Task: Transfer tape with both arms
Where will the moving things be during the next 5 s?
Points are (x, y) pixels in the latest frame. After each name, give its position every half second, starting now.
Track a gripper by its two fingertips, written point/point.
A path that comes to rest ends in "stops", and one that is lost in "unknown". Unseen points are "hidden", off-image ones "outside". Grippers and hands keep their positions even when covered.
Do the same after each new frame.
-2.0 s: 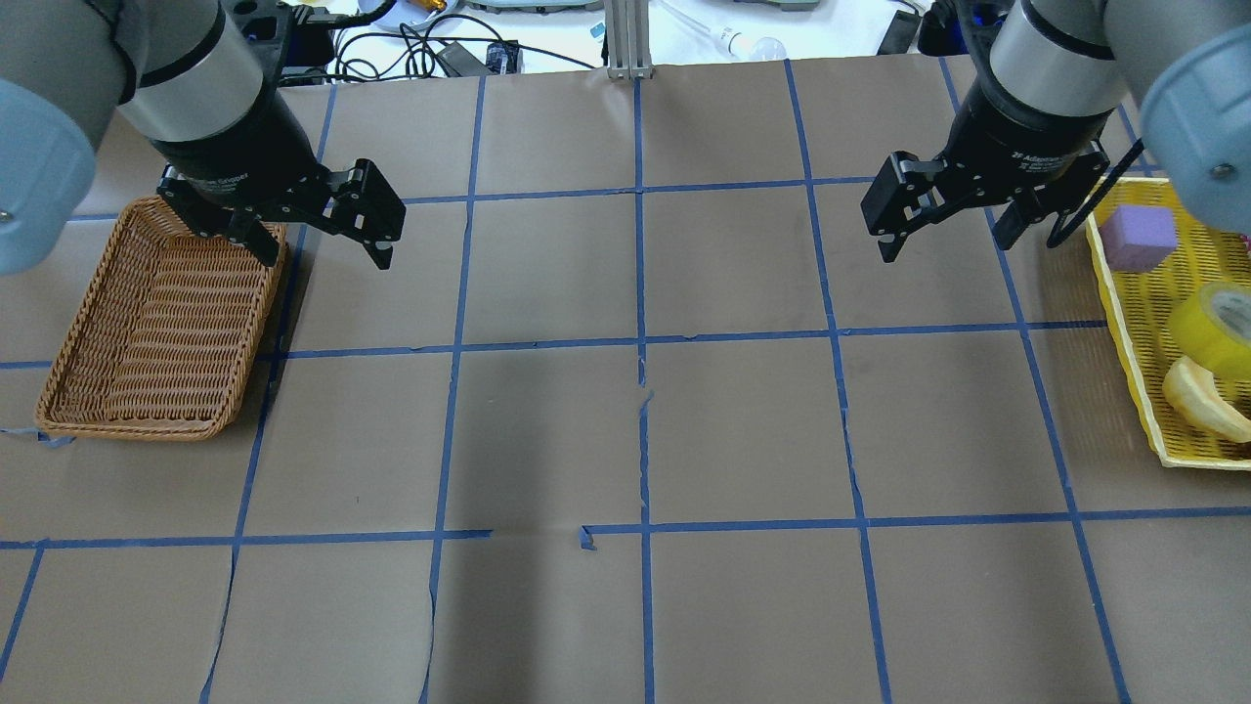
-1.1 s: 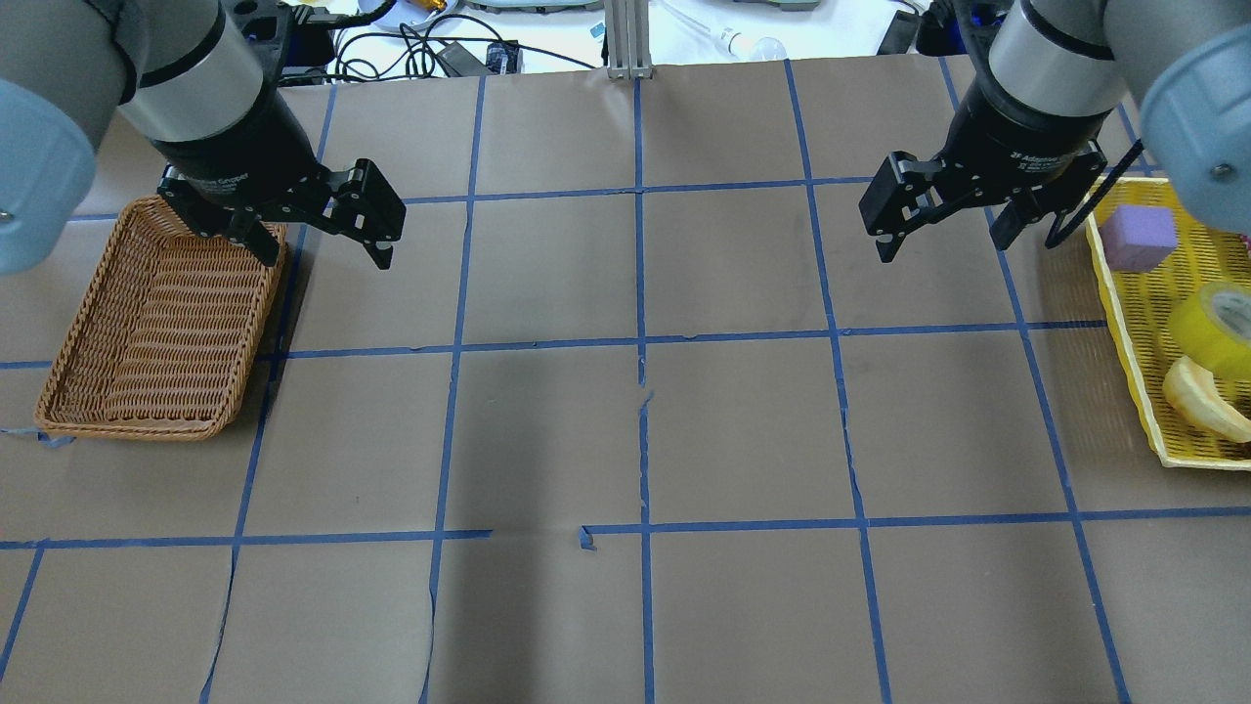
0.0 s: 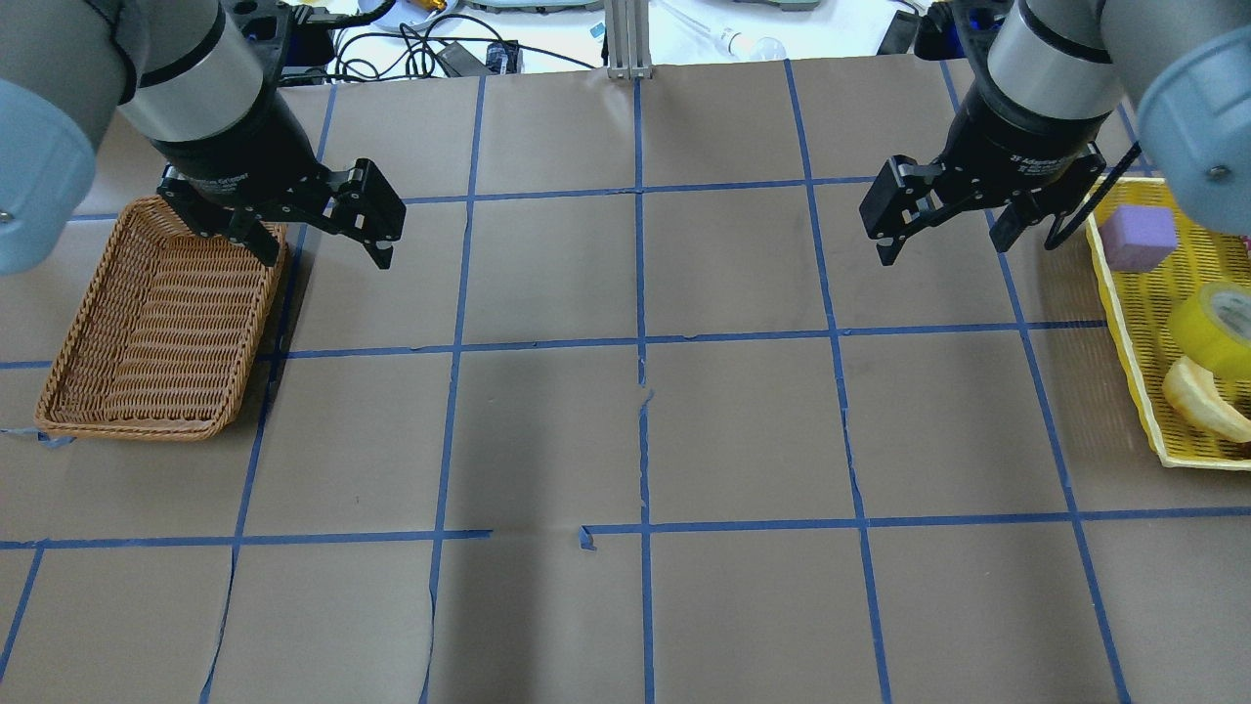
yellow tape roll: (1222, 329) (1222, 329) (1222, 329) (1222, 329) (1222, 329) (1222, 329) (1222, 329) hidden hidden (1108, 250) (900, 249)
robot's right gripper: (886, 256)/(990, 245) (888, 257)/(992, 246) (935, 253)/(1041, 236) (1117, 245)/(1208, 225) (1223, 275)/outside (1187, 304)/(1245, 291) (1170, 322)/(1226, 313) (1199, 334)/(1216, 332) (1217, 298)/(1235, 296) (1066, 252)/(1084, 250) (838, 241)/(856, 240)

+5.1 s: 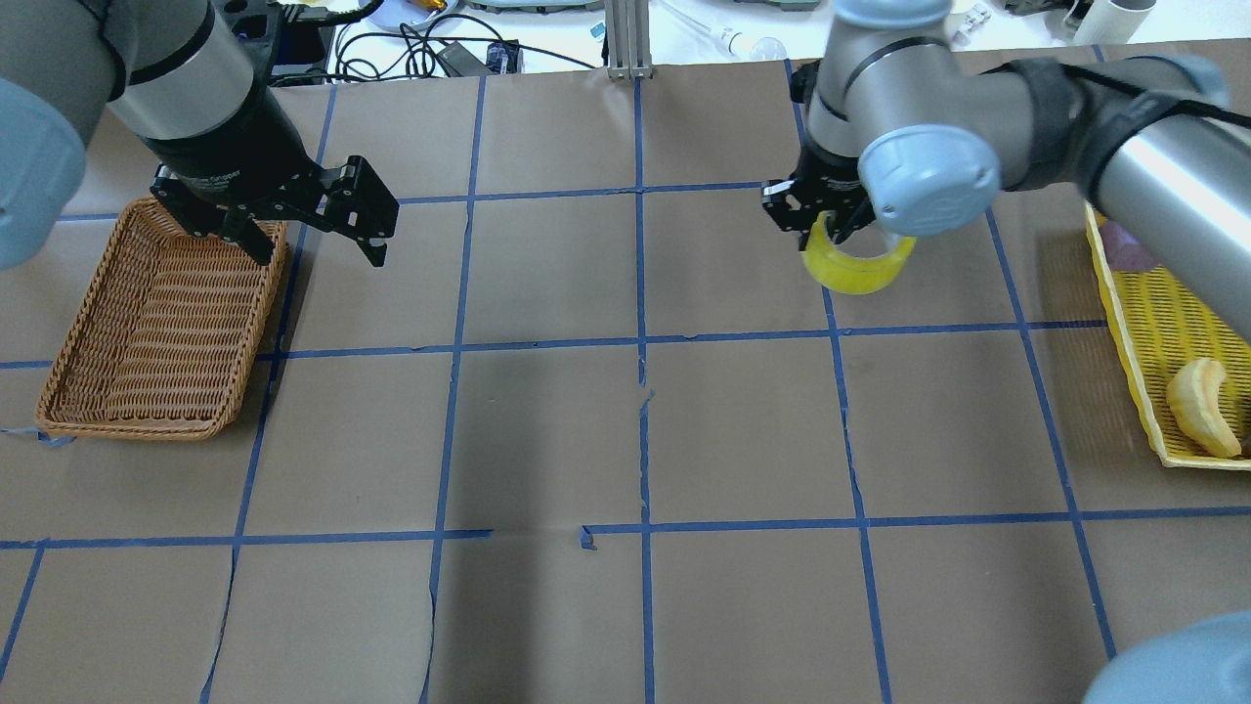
yellow tape roll: (858, 248) (698, 281) (652, 303) (637, 315) (637, 315) (637, 315) (637, 315) (632, 310) (626, 304) (620, 298) (460, 287)
robot's left gripper: (274, 257)/(377, 258) (273, 257)/(377, 257) (273, 257)/(377, 257) (273, 257)/(377, 257) (283, 256)/(385, 255) (361, 261)/(452, 243) (526, 299)/(596, 263) (589, 340)/(646, 303) (600, 356)/(635, 337) (580, 319)/(595, 312) (408, 285)/(425, 283)
robot's right gripper: (800, 244)/(819, 244) (652, 270)/(668, 272) (593, 293)/(608, 296) (589, 296)/(621, 301) (624, 257)/(699, 264) (769, 215)/(857, 213) (861, 213)/(958, 203) stops

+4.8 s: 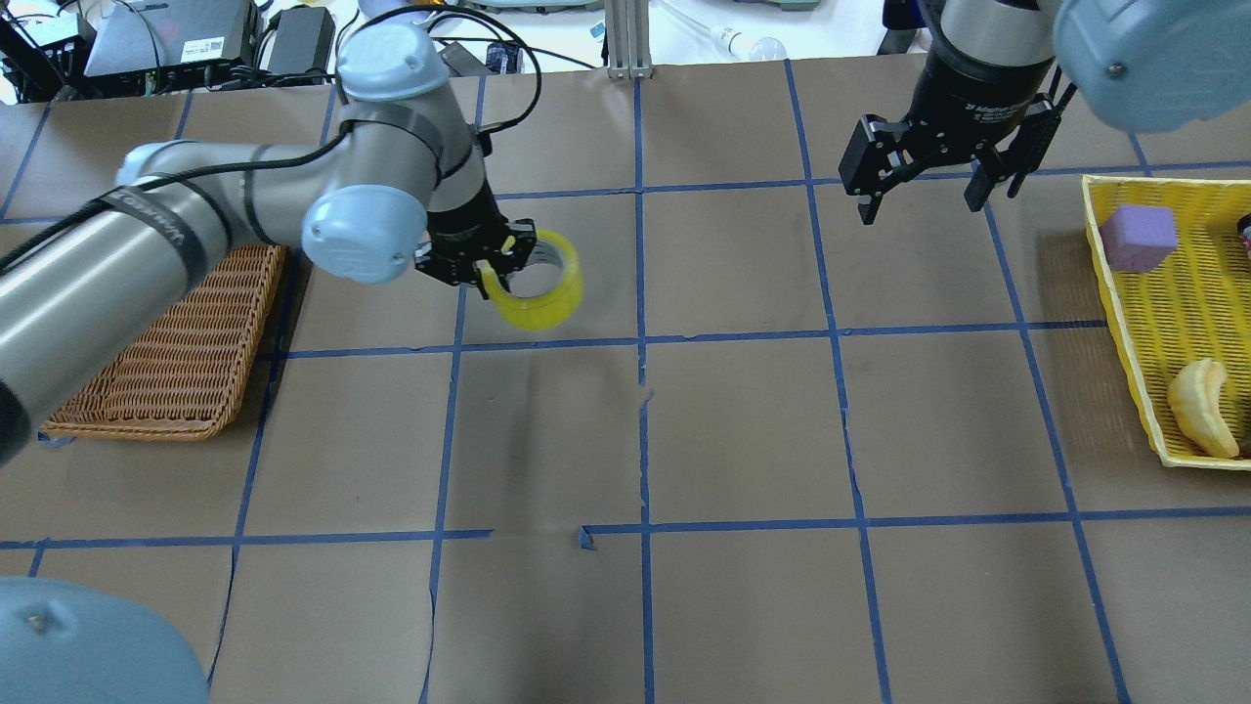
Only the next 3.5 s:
yellow tape roll: (532, 280) (341, 298) (155, 317) (180, 328) (190, 332) stops
robot's left gripper: (488, 293)/(504, 289) (258, 287)/(276, 288) (117, 302)/(132, 307) (142, 309)/(158, 314) (127, 299)/(172, 314) (172, 255)/(233, 267) (305, 248)/(387, 250) (353, 242)/(452, 244)

